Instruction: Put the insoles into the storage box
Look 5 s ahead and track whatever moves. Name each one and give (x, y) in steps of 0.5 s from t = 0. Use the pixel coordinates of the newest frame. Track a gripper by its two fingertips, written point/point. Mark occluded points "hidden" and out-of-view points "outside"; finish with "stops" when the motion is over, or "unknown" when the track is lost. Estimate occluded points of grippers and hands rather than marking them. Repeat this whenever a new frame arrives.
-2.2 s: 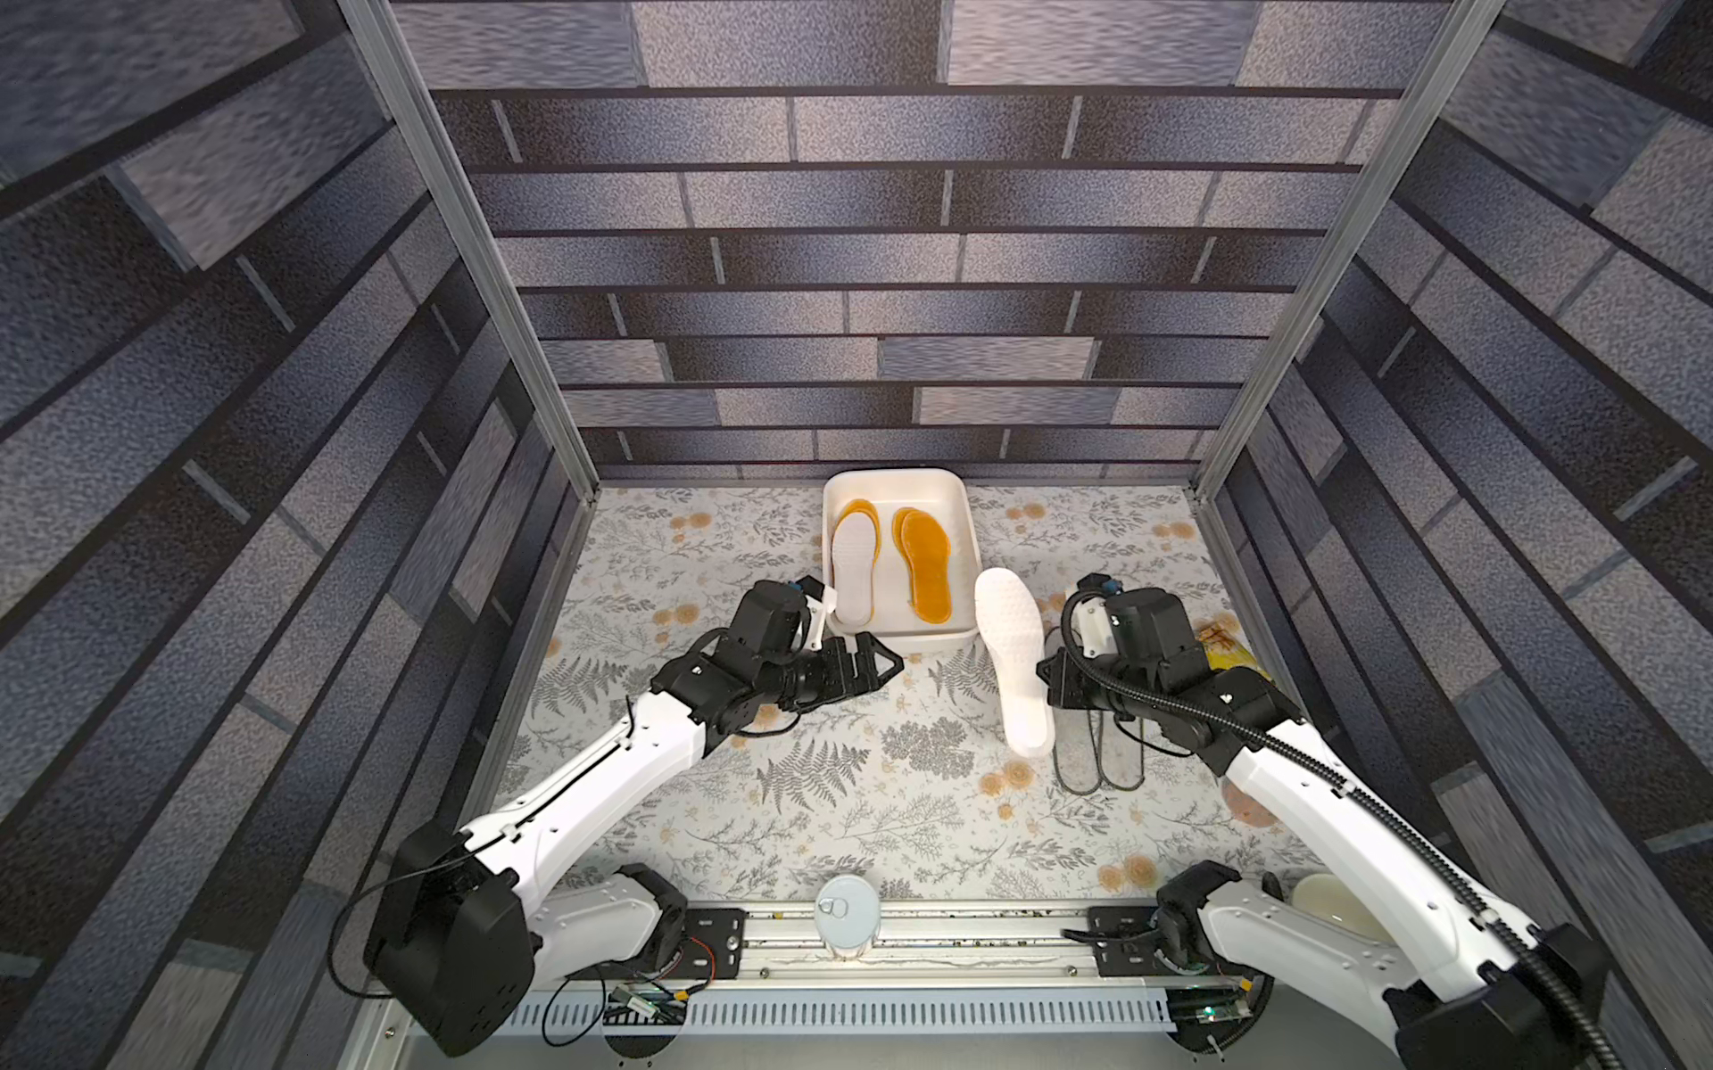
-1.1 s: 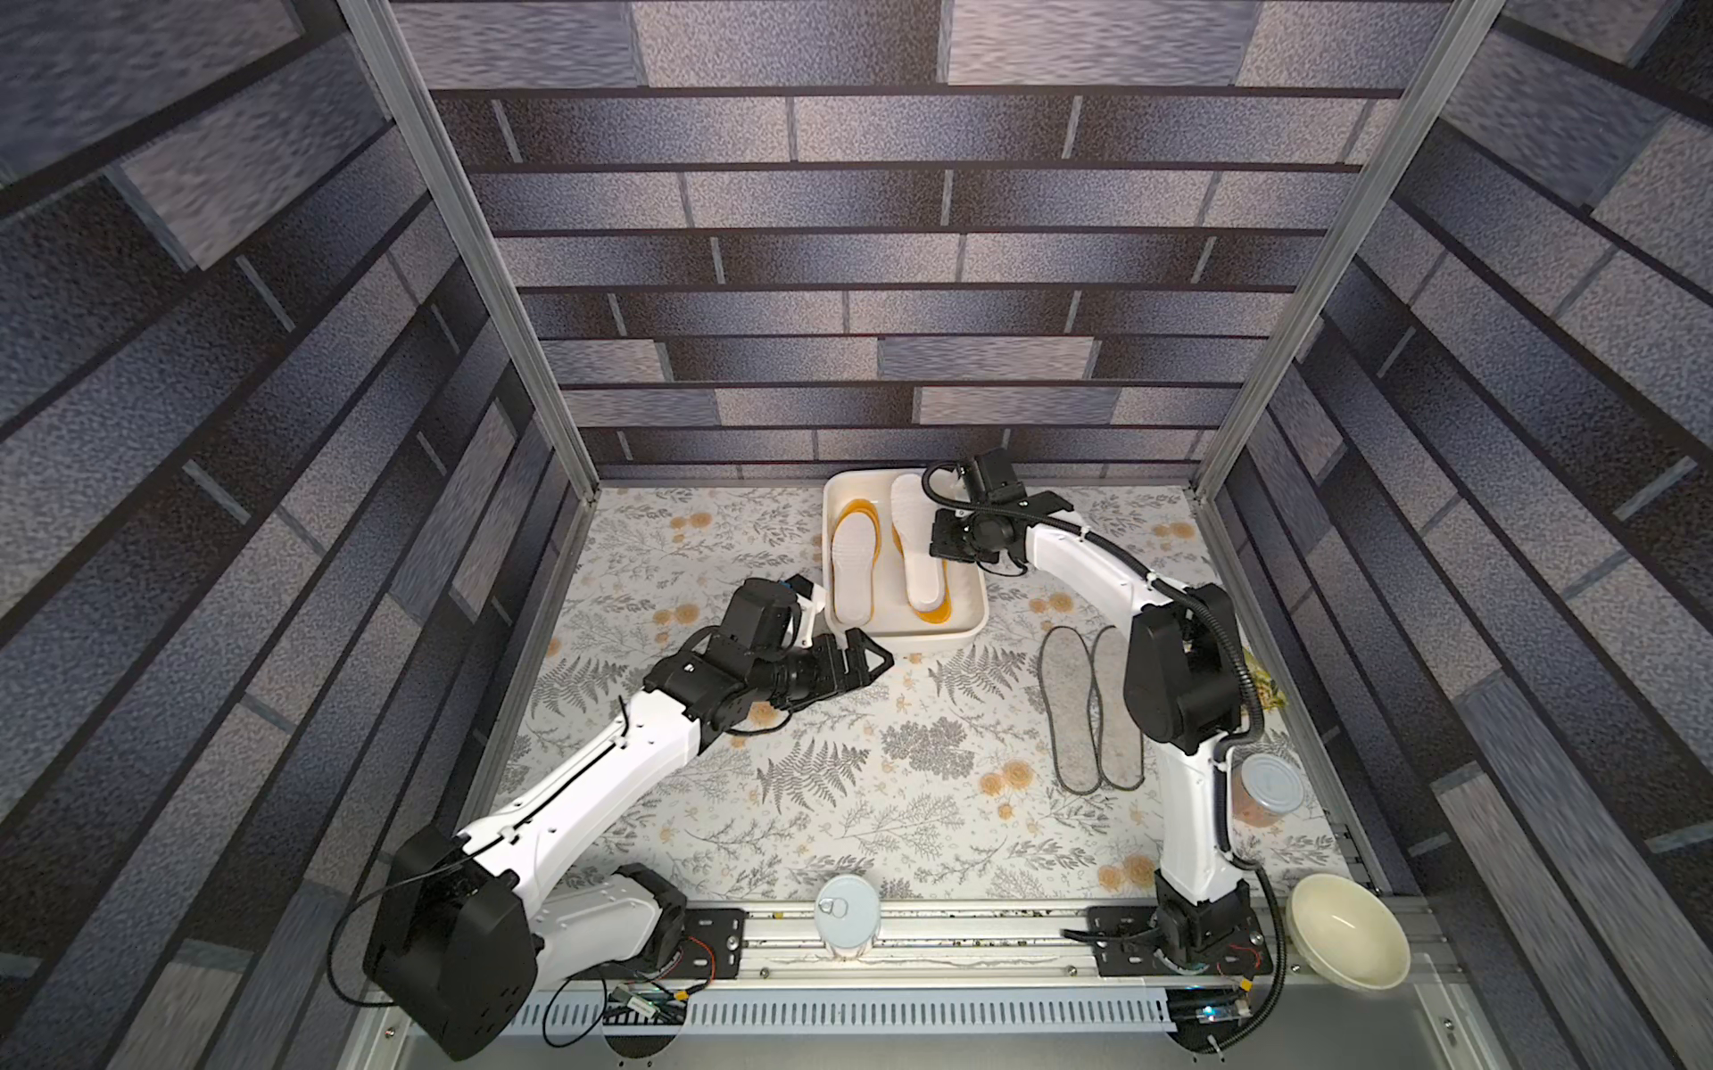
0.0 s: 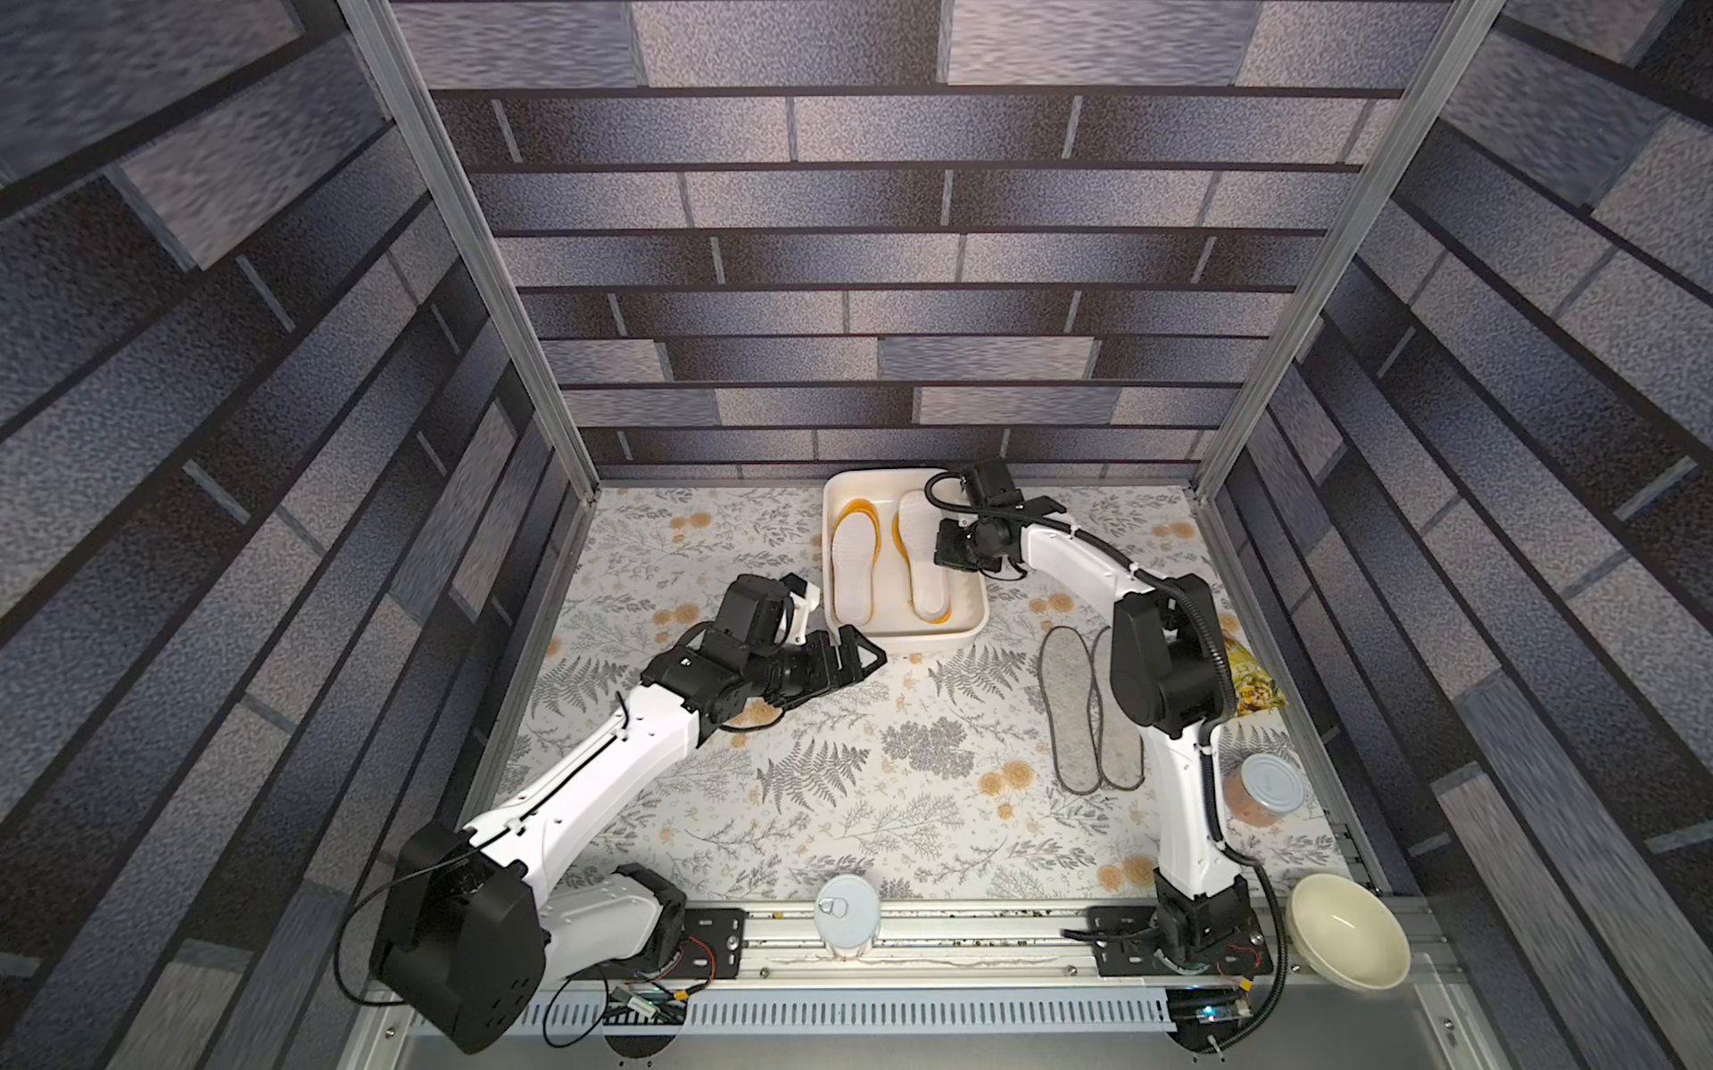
robot's left gripper: (833, 680)/(884, 658) (833, 680)/(884, 658) (833, 680)/(884, 658) (833, 680)/(884, 658) (833, 680)/(884, 658) (833, 679)/(884, 658) (844, 685)/(896, 665) (861, 689)/(914, 672) stops
robot's right gripper: (944, 555)/(944, 555) (947, 566)/(948, 567) (945, 567)/(946, 567) (942, 567)/(945, 568) (937, 564)/(951, 567) (938, 517)/(962, 522) (978, 533)/(1010, 539) (1028, 667)/(1070, 678) (1049, 712)/(1103, 726) (1043, 700)/(1096, 712) (1037, 697)/(1088, 710)

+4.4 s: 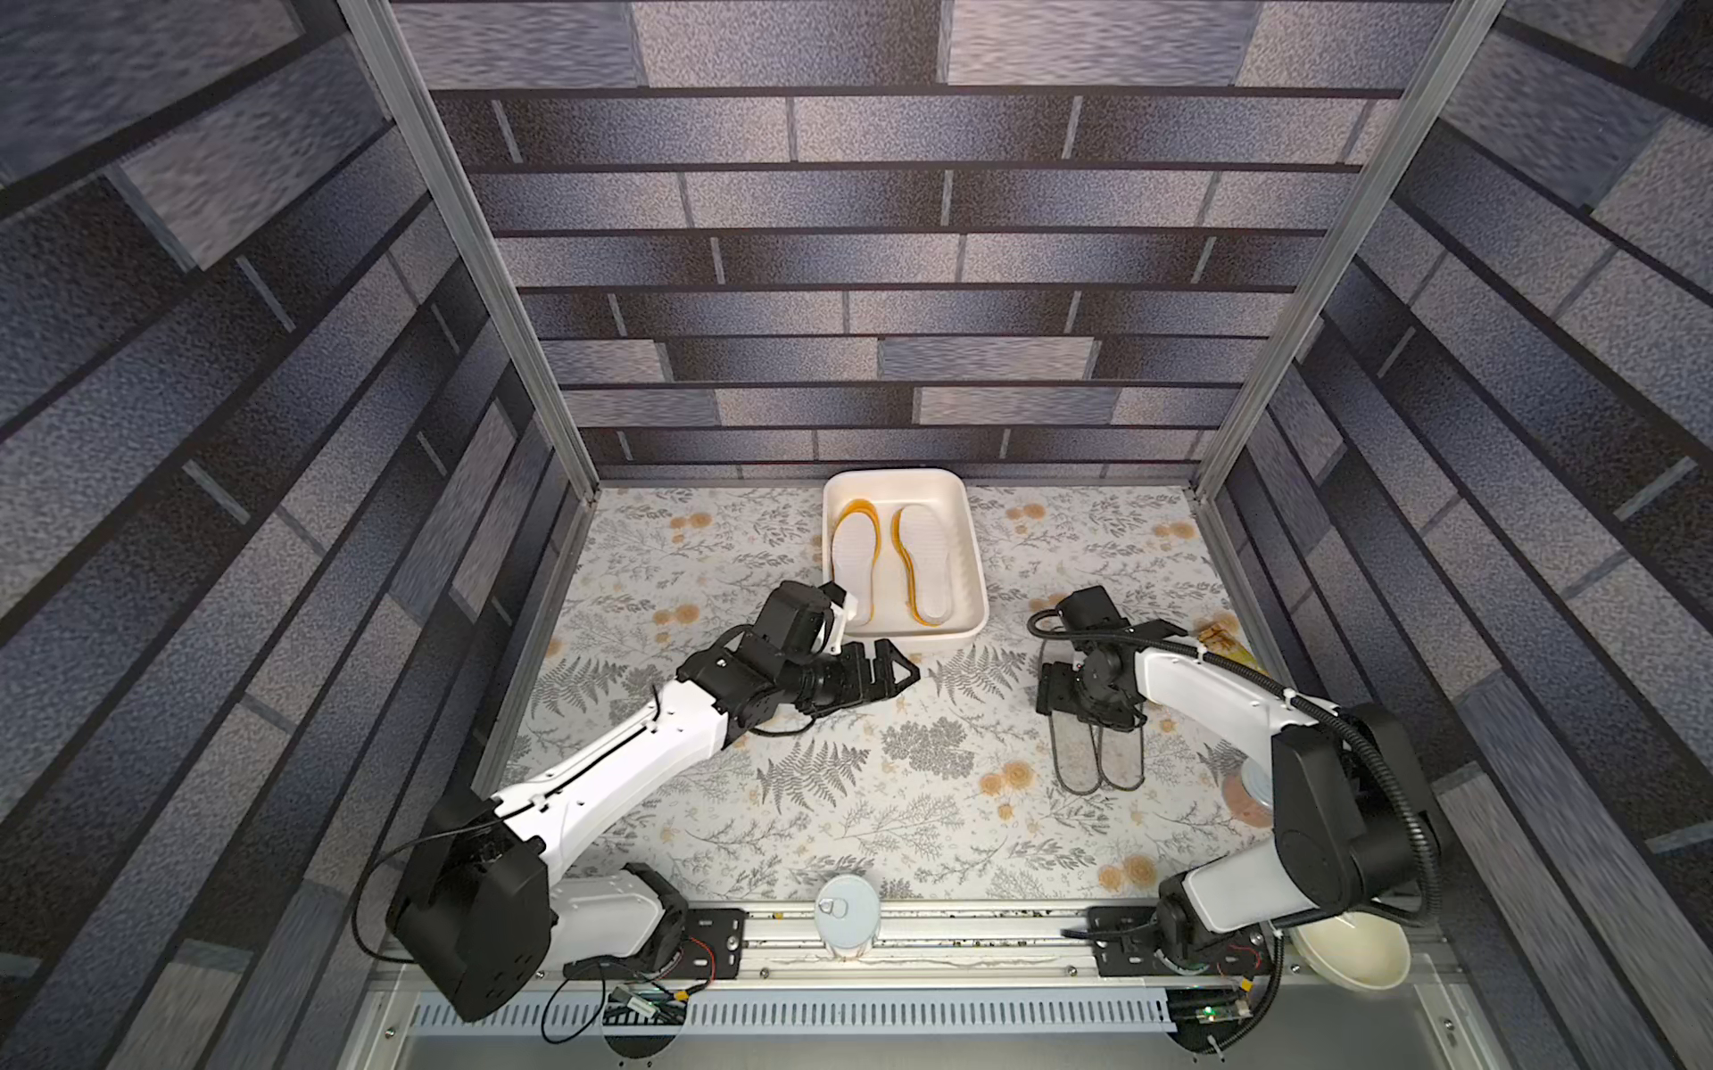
grey insole: (1068, 706) (1067, 706) (1066, 706) (1054, 706) (1026, 704) (1008, 702) stops
robot's left gripper: (865, 691)/(918, 676) (858, 686)/(912, 670) (858, 686)/(912, 670) (854, 689)/(908, 671) (854, 690)/(908, 673) (854, 709)/(910, 691) (854, 709)/(910, 691) (855, 709)/(911, 691) (928, 714)/(982, 703) (949, 716)/(997, 705) (942, 721)/(990, 709)
robot's right gripper: (1044, 705)/(1098, 717) (1038, 698)/(1089, 711) (1047, 692)/(1098, 706) (1027, 684)/(1068, 696) (1011, 690)/(1038, 702) (1011, 692)/(1027, 701) (1013, 686)/(1021, 690) (1012, 688)/(1025, 695) (1016, 692)/(1035, 701) (1003, 689)/(1020, 699) (998, 688)/(1013, 697)

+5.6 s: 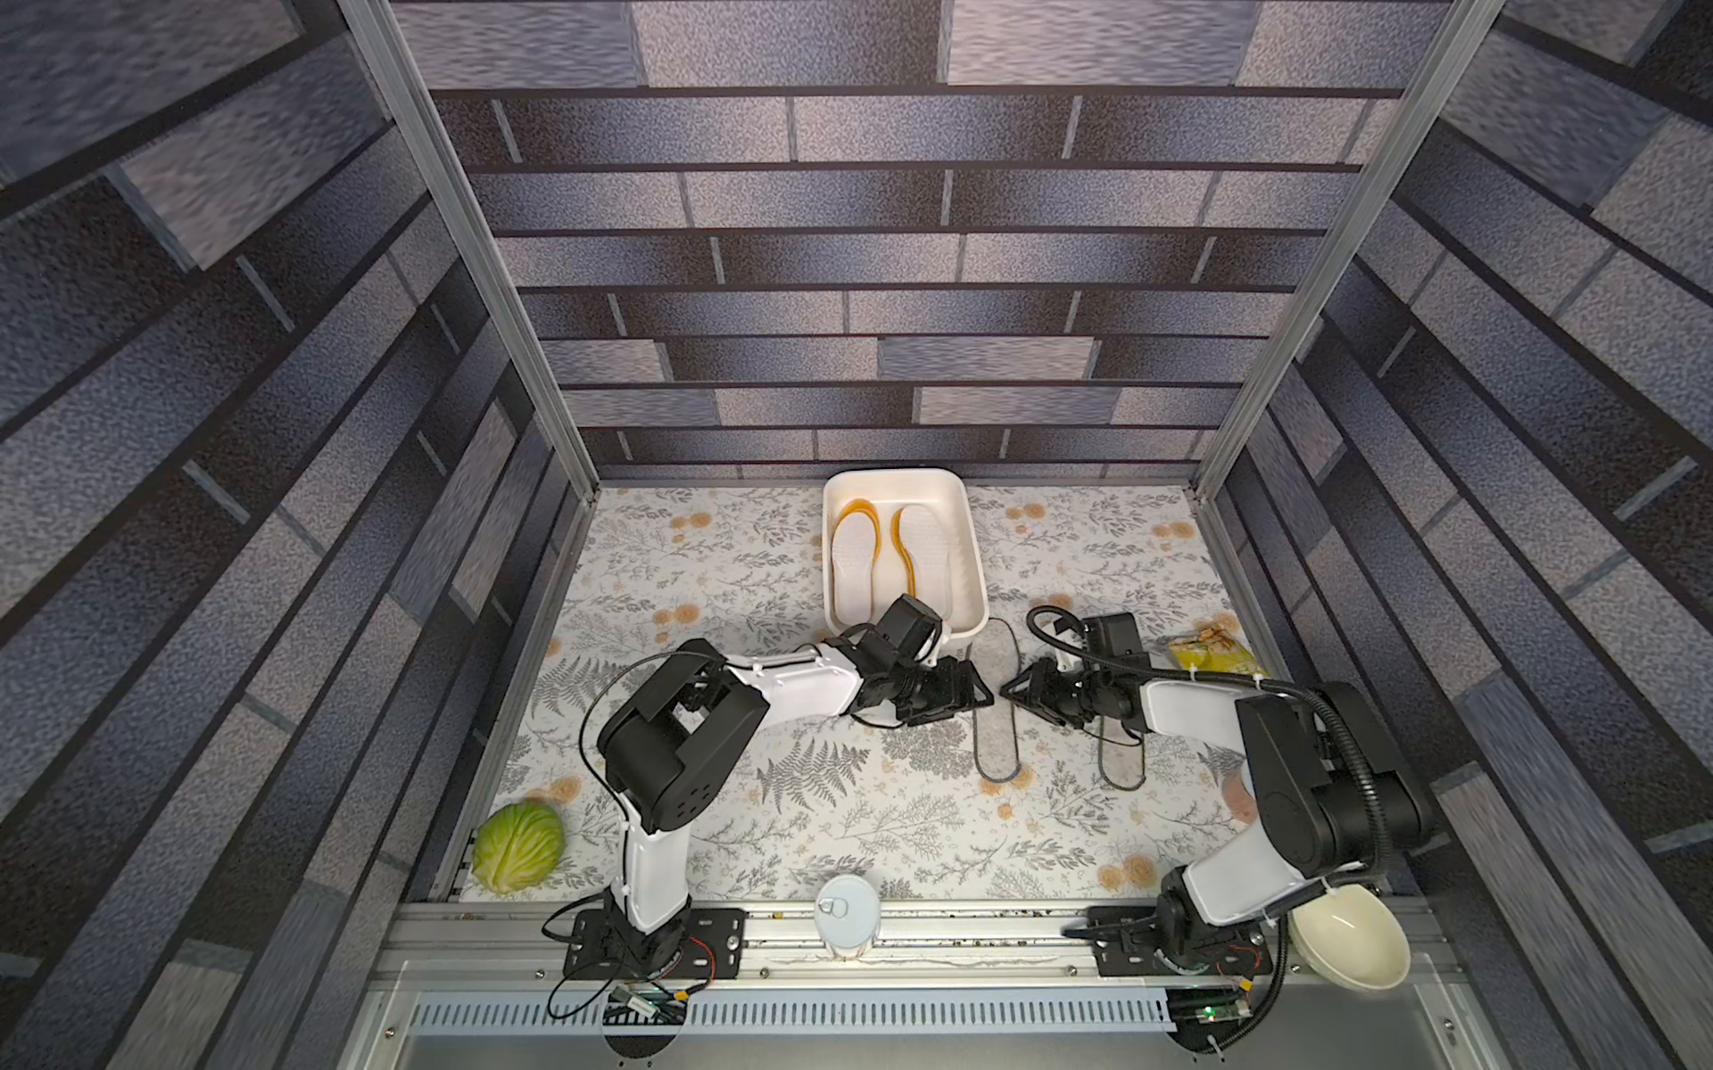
grey insole: (993, 695) (989, 695) (988, 695) (988, 695) (988, 695) (995, 693) (996, 693) (1002, 691) (1022, 668) (1022, 572) (953, 513)
robot's left gripper: (954, 712)/(993, 701) (960, 708)/(988, 700) (946, 712)/(978, 709) (943, 740)/(980, 743) (957, 731)/(991, 732) (970, 728)/(1004, 728) (970, 728)/(1004, 728) (969, 727)/(1003, 727) (904, 699)/(968, 698) (796, 676)/(849, 653) (784, 683)/(830, 653)
robot's right gripper: (1000, 693)/(1011, 700) (995, 698)/(1004, 704) (997, 701)/(1005, 706) (997, 702)/(1006, 708) (996, 706)/(1004, 712) (992, 708)/(1000, 715) (1001, 713)/(1005, 716) (1002, 712)/(1003, 713) (1027, 687)/(1028, 688) (1038, 585)/(1039, 585) (957, 506)/(959, 506)

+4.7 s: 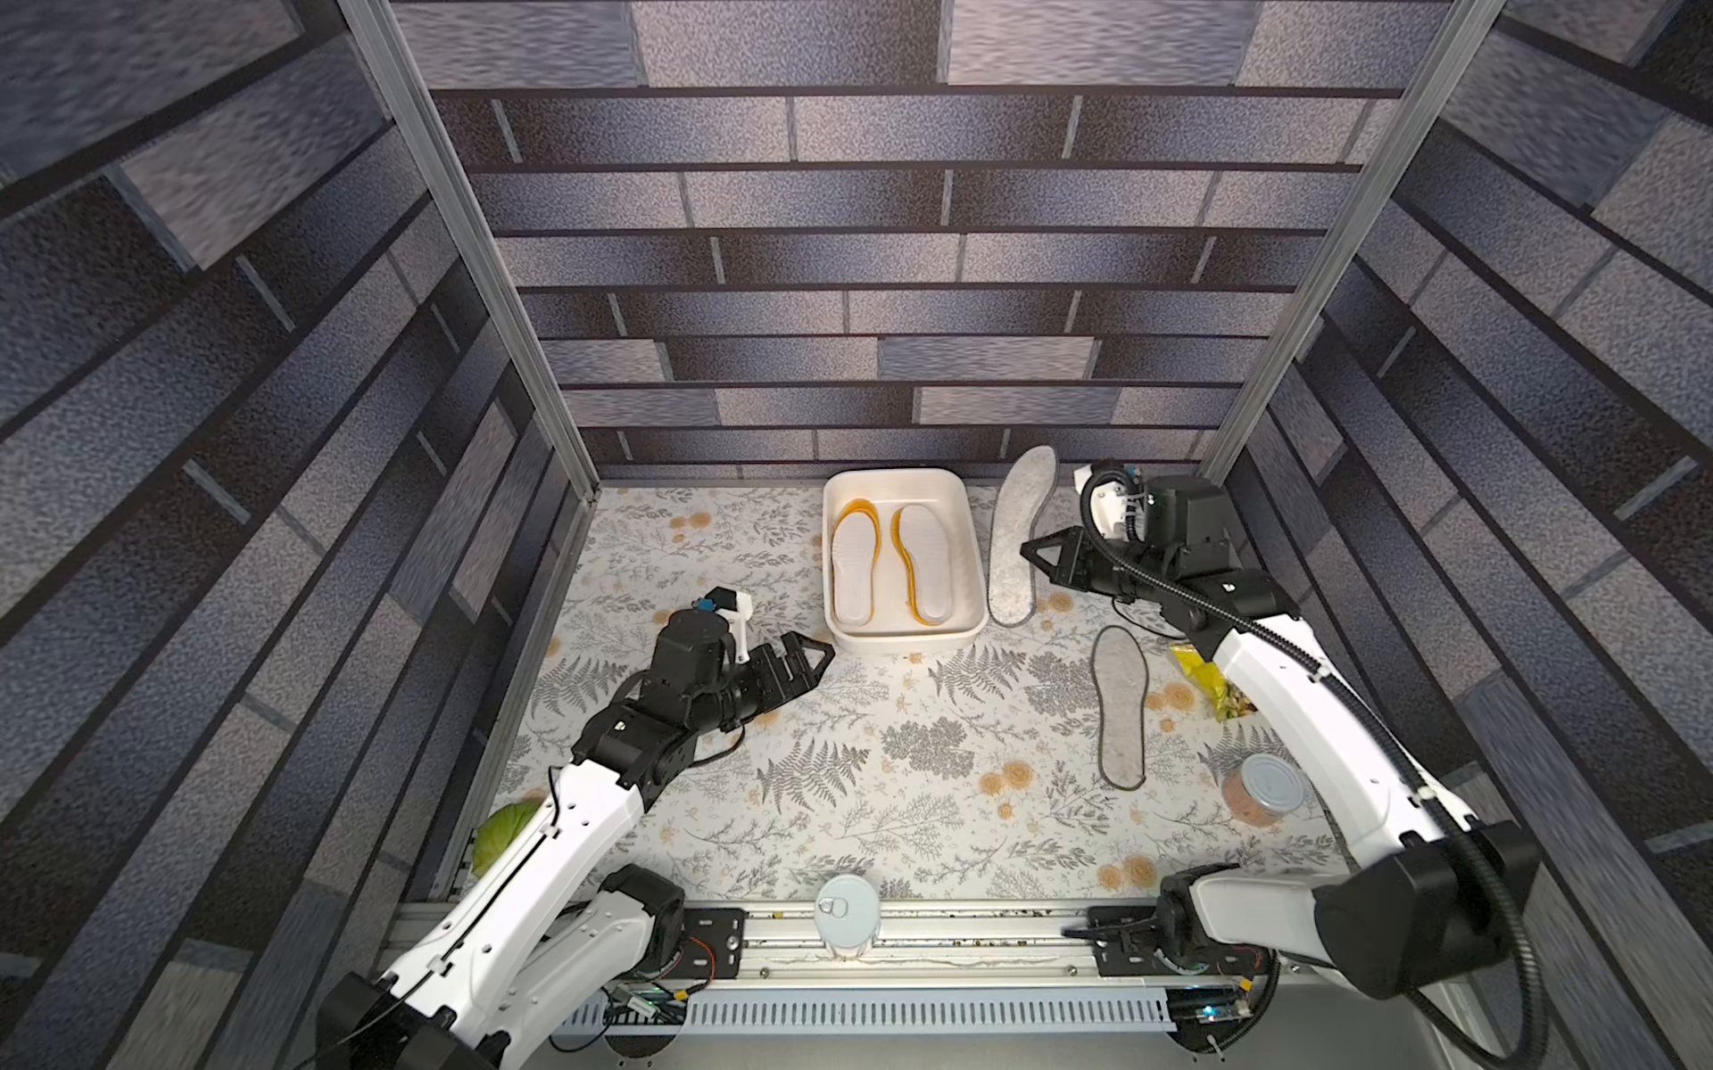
grey insole: (1017, 532) (921, 503) (883, 548) (856, 564) (855, 564) (852, 564) (857, 568) stops
robot's right gripper: (1021, 550)/(1022, 551) (926, 517)/(928, 517) (884, 550)/(884, 550) (861, 570)/(862, 571) (858, 567)/(859, 567) (858, 575)/(859, 575) (852, 575)/(867, 582) (859, 575)/(885, 584) (859, 568)/(886, 577) (868, 571)/(901, 581) (864, 580)/(898, 591)

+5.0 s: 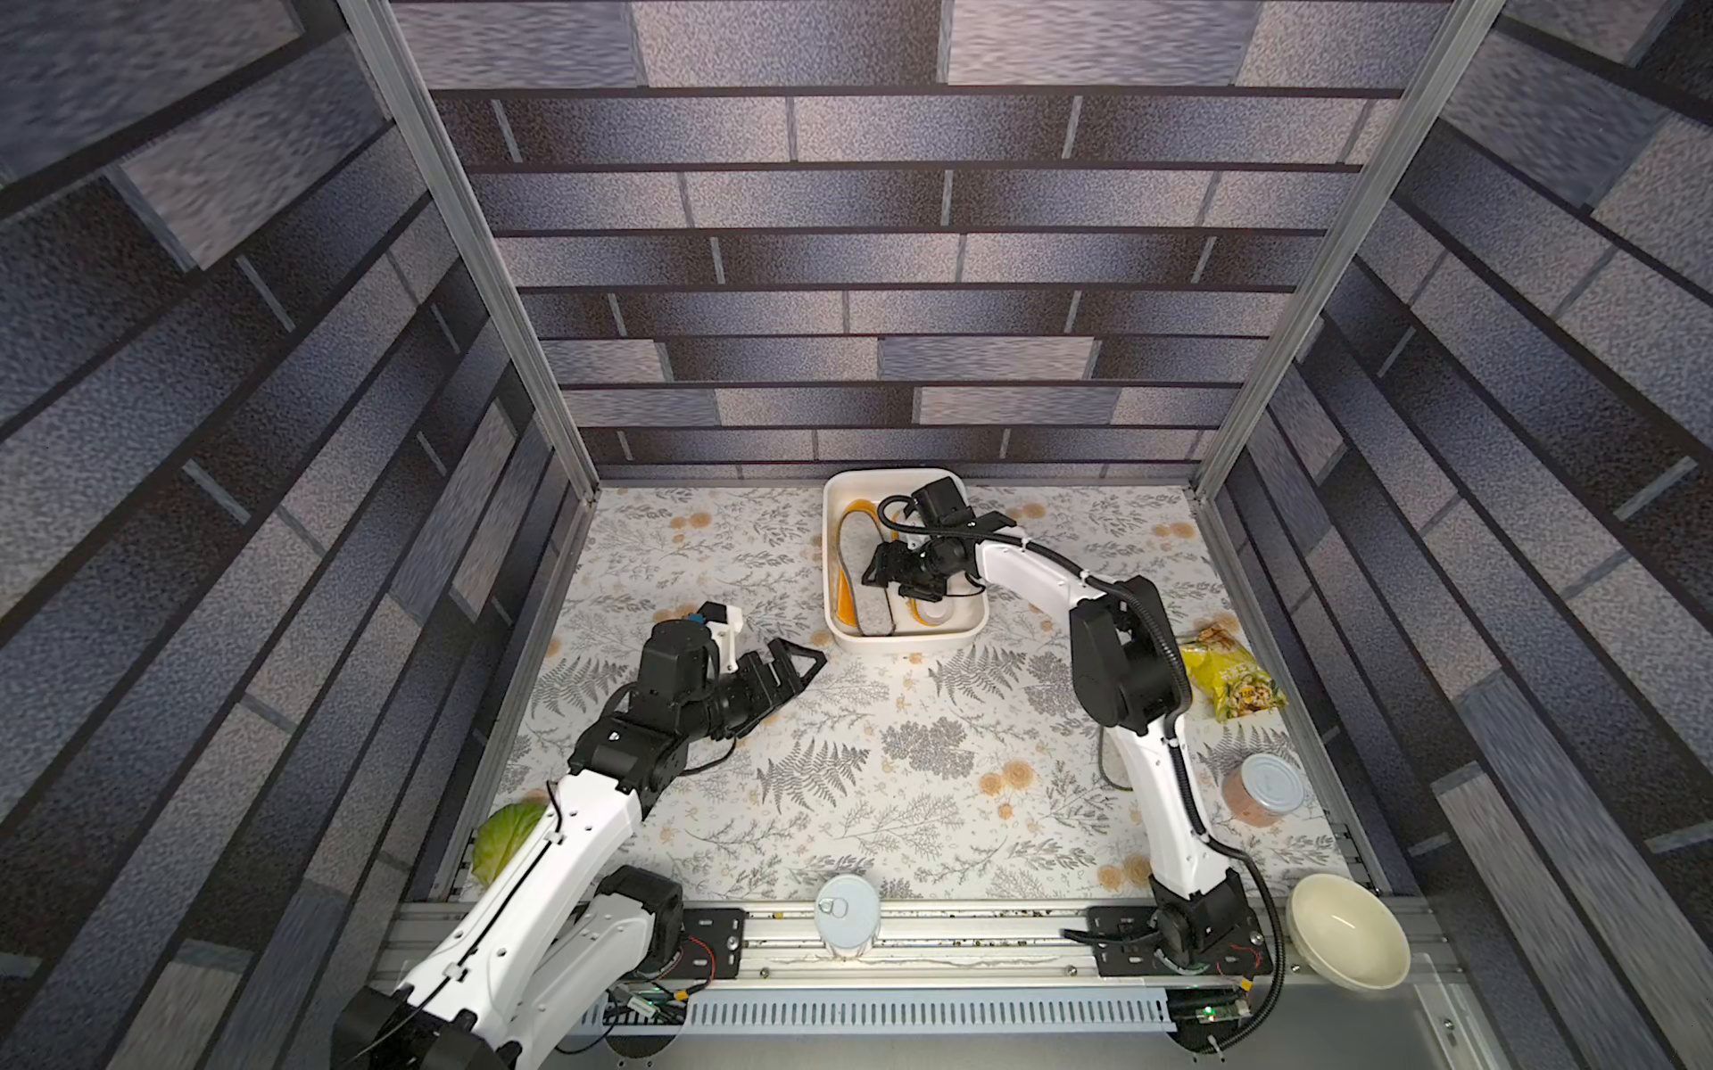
grey insole: (1122, 706) (1122, 706) (1122, 706) (1122, 706) (1122, 706) (1122, 706) (1122, 706) (1113, 700) (1071, 687) (1025, 691) (1023, 705)
robot's left gripper: (782, 691)/(823, 659) (782, 691)/(823, 659) (782, 691)/(823, 659) (782, 692)/(823, 659) (805, 696)/(849, 666) (853, 687)/(898, 662) (872, 684)/(917, 660) (872, 684)/(917, 660) (871, 683)/(916, 660) (871, 690)/(918, 666) (887, 719)/(937, 697)
robot's right gripper: (864, 580)/(898, 591) (850, 587)/(884, 598) (841, 584)/(873, 596) (854, 580)/(891, 588) (914, 521)/(961, 525) (1038, 642)/(1096, 655) (1082, 736)/(1150, 760) (1061, 733)/(1125, 759) (1025, 712)/(1073, 735) (985, 731)/(1027, 743) (1005, 744)/(1051, 753)

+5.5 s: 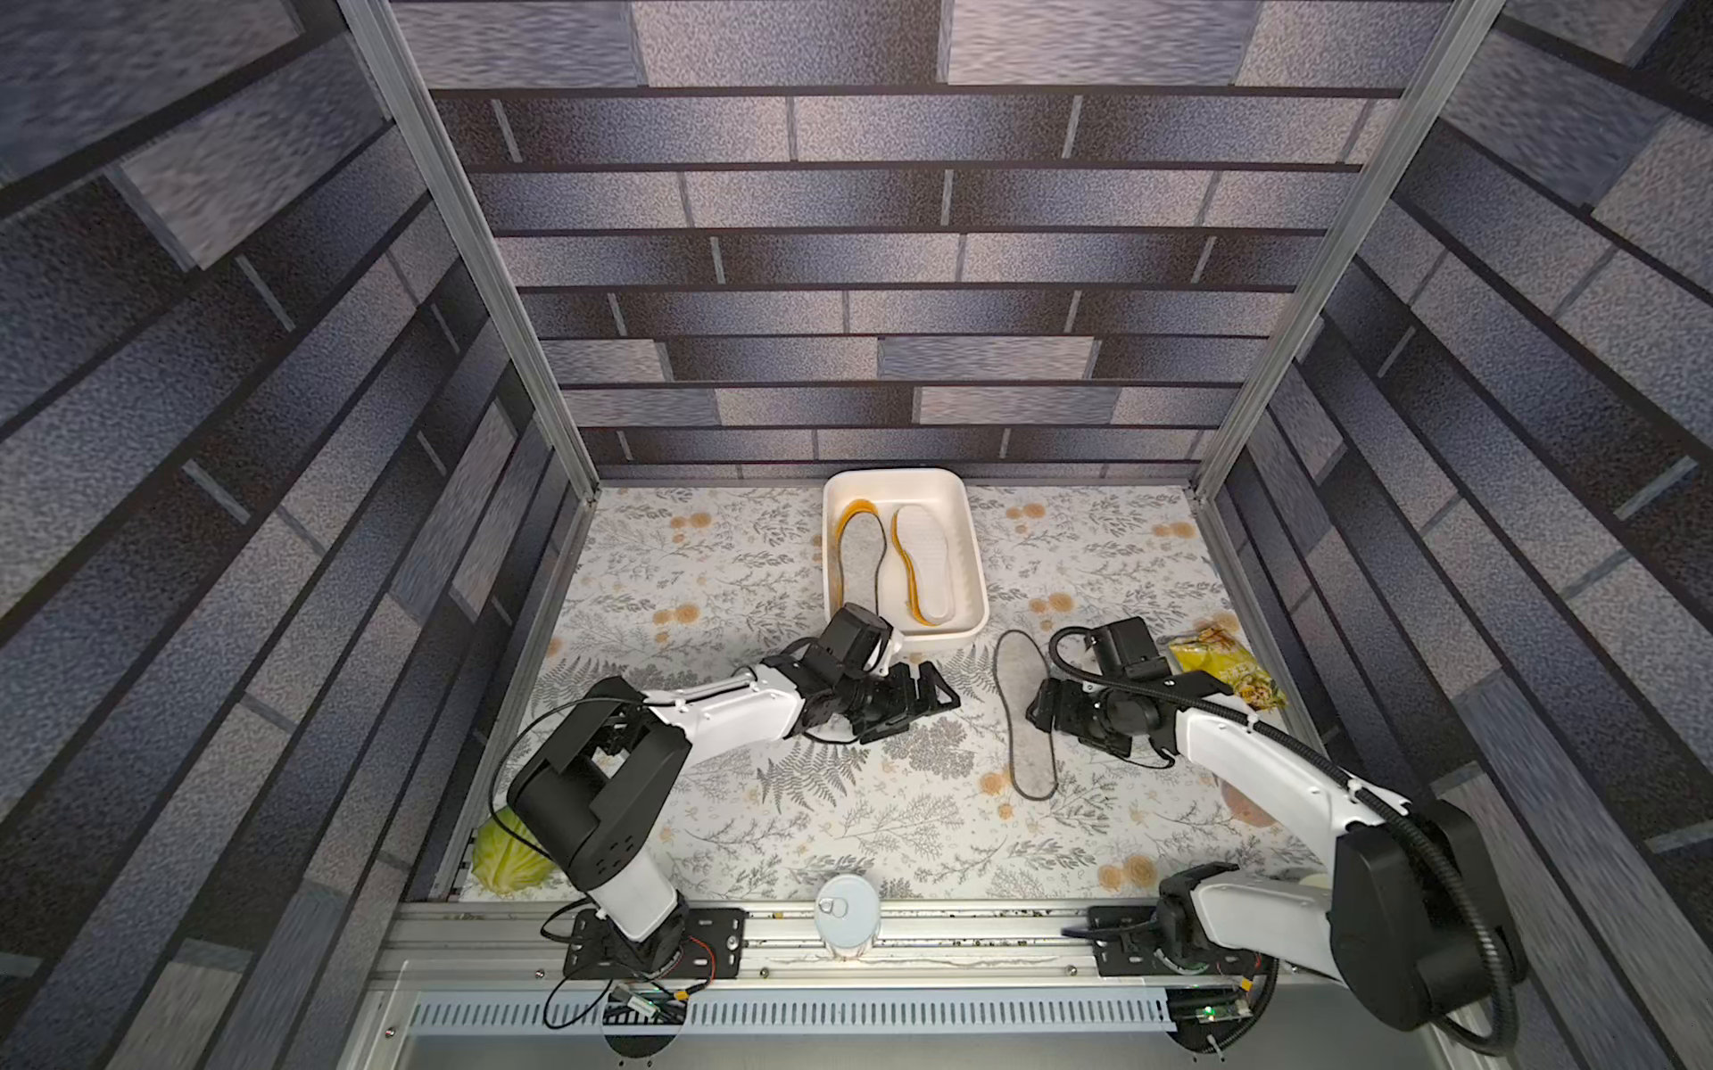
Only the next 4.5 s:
grey insole: (1025, 712) (1025, 712) (1012, 706) (997, 702) (990, 701) (987, 703) (985, 706) (982, 706) (980, 706) (998, 698)
robot's left gripper: (910, 726)/(959, 704) (913, 725)/(963, 703) (911, 730)/(962, 707) (924, 727)/(970, 708) (946, 723)/(979, 710) (964, 727)/(991, 718) (969, 733)/(996, 724) (969, 733)/(997, 724) (965, 731)/(1012, 717) (940, 717)/(993, 701)
robot's right gripper: (1027, 715)/(1077, 732) (1009, 703)/(1054, 718) (995, 701)/(1029, 714) (989, 699)/(1014, 709) (988, 698)/(1010, 708) (985, 700)/(1005, 709) (985, 703)/(999, 710) (987, 708)/(995, 713) (995, 711)/(995, 711) (1011, 698)/(1012, 698)

